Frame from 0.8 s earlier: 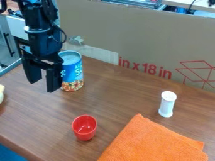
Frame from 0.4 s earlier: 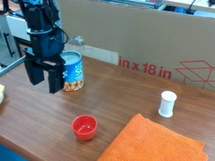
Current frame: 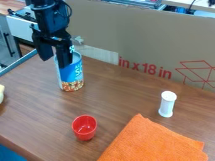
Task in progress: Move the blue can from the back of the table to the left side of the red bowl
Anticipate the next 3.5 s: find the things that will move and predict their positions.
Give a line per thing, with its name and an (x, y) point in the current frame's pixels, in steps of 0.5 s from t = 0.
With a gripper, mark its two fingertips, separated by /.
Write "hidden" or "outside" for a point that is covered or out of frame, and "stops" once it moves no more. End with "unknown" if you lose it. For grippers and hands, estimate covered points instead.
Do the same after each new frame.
blue soup can: (70, 71) (70, 71) (70, 71) (69, 71) (63, 79) (46, 100) (35, 112) (31, 116)
black robot gripper: (47, 59)/(64, 66) (56, 50)/(71, 57) (64, 42)/(78, 48) (74, 55)/(88, 61) (66, 70)/(82, 76) (48, 87)/(66, 94) (38, 99)/(58, 106) (40, 85)/(59, 90)

